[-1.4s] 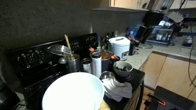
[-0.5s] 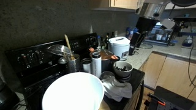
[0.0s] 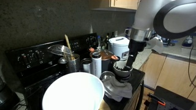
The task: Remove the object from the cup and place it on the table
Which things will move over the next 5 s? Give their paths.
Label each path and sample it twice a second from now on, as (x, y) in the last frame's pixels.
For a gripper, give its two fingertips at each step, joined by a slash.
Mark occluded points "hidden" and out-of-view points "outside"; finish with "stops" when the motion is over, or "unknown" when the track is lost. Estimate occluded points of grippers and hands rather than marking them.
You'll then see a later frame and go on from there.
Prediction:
light grey towel: (117, 89) (117, 89) (117, 89) (117, 89) (117, 89) (117, 89) (117, 89) (118, 87) (121, 81) (113, 68) (98, 71)
gripper: (131, 62)/(127, 70) (132, 64)/(131, 72) (131, 65)/(131, 73) (128, 68)/(129, 77) (123, 76)/(125, 85) (120, 82)/(122, 93) (117, 89)/(119, 96) (117, 91)/(118, 92) (127, 80)/(127, 81) (114, 60)/(115, 61) (93, 61)/(93, 62)

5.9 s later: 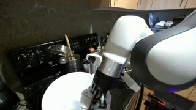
light grey towel: (94, 98) (92, 98) (88, 87) (77, 86) (66, 97) (76, 91) (82, 86) (75, 91) (71, 100) (76, 98) (85, 89)
gripper: (90, 106)/(91, 108) (90, 107)/(90, 109) (83, 88)/(82, 90) (70, 82)/(70, 84) (60, 102)/(59, 104) (79, 93)/(79, 95) (83, 83)/(82, 84) (73, 88)/(72, 90) (63, 103)/(62, 105) (73, 106)/(73, 108) (94, 92)/(93, 93)

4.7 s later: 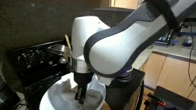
light grey towel: (81, 93) (86, 88) (81, 87) (76, 94) (78, 99) (82, 92) (80, 91) (83, 79) (96, 57) (116, 51) (125, 64)
large white bowl: (73, 97) (75, 96) (79, 96) (79, 96) (79, 96) (82, 96) stops
gripper: (82, 100)/(82, 102) (95, 87)/(95, 89) (86, 81)/(85, 83) (76, 94)/(76, 96) outside (95, 97)/(95, 99) (90, 93)/(89, 94) (85, 79)/(85, 80) (102, 43)/(101, 44) (124, 36)/(124, 36) (130, 54)/(129, 55)

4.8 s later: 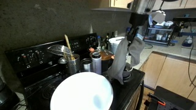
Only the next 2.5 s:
light grey towel: (125, 57) (126, 73) (121, 79) (121, 80) (121, 82) (121, 83)
gripper: (129, 45)/(128, 45) (128, 67)/(128, 68) (121, 74)/(120, 76) (121, 72)/(119, 78) (120, 60)/(117, 68) (118, 49)/(115, 56)

